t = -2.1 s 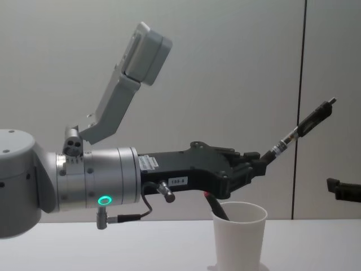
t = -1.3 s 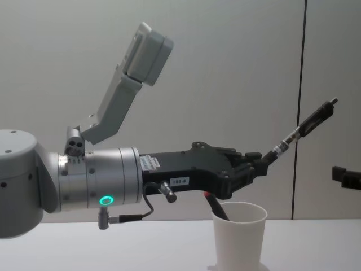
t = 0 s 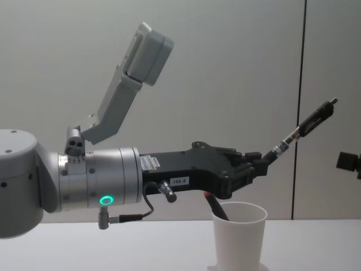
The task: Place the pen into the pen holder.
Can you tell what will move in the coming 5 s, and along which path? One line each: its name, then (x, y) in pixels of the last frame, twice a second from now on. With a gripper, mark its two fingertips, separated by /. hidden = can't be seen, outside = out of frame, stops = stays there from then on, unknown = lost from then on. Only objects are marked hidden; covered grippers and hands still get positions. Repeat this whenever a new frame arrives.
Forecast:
left gripper: (260, 156)/(266, 168) (260, 156)/(266, 168) (260, 156)/(266, 168) (260, 156)/(266, 168) (260, 156)/(266, 168) (260, 156)/(266, 168) (260, 156)/(266, 168) (260, 156)/(266, 168) (260, 156)/(266, 168) (259, 156)/(270, 170) (257, 155)/(274, 173)
right gripper: (338, 160)/(359, 173) (335, 145)/(347, 166) (328, 134)/(339, 159) (320, 123)/(331, 152) (314, 115)/(325, 146) (309, 110)/(321, 140) (308, 110)/(317, 135) (308, 112)/(314, 129) (307, 115)/(310, 124) (310, 113)/(312, 120) (312, 110)/(315, 116)

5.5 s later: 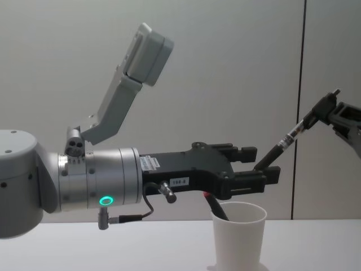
black retractable pen: (295, 132) (293, 129) (302, 123) (305, 113) (299, 115) (288, 124) (275, 138) (264, 148) (258, 171) (252, 204) (245, 225)
left gripper: (256, 154)/(279, 175) (249, 150)/(284, 180) stops
right gripper: (315, 107)/(318, 112) (314, 100)/(316, 105) (323, 92)/(324, 97) (324, 83)/(326, 87) (314, 85)/(316, 88) (299, 94)/(301, 97) (284, 109)/(286, 110) (272, 119)/(275, 121) (262, 128)/(268, 128) (253, 137)/(265, 135) (247, 142)/(266, 139)

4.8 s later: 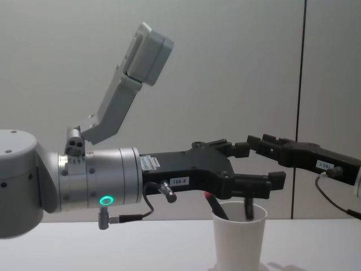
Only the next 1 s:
right gripper: (248, 142)/(263, 139) (245, 142)/(270, 139) (245, 142)/(272, 139)

